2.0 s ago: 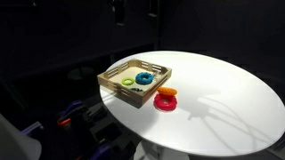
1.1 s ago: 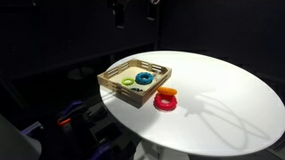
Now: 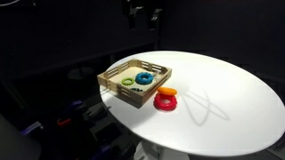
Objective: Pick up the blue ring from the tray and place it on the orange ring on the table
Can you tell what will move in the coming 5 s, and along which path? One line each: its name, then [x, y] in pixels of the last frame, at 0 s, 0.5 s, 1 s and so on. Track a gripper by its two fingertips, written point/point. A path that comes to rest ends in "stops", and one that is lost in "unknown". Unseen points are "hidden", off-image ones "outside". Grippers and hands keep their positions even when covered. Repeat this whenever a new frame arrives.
blue ring: [144, 78] [144, 78] [144, 78] [144, 78] [144, 78] [144, 78] [144, 78] [144, 78] [145, 78] [147, 76] [154, 74]
gripper: [151, 30]/[134, 30] [152, 35]/[135, 34] [152, 38]/[136, 37] [151, 50]/[138, 46] [150, 63]/[138, 58] [153, 74]/[142, 68] [153, 80]/[143, 74] [154, 82]/[144, 76] [152, 83]/[148, 80] [153, 78]/[149, 76] [156, 68]/[152, 66]

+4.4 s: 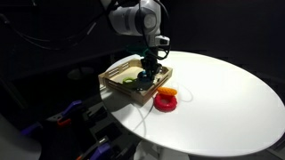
blue ring: [146, 76] [153, 74] [160, 72] [166, 70] [170, 79] [167, 86] [167, 89] [167, 88] [167, 89] stops
gripper: [152, 80]/[149, 78] [155, 69]/[151, 68] [164, 67]/[160, 65] [176, 75]/[171, 72] [180, 85]/[175, 82] [176, 92]/[171, 89] [176, 92]/[170, 89] [180, 91]/[167, 84] [182, 85]/[168, 78] [181, 70]/[166, 65] [174, 53]/[157, 49]

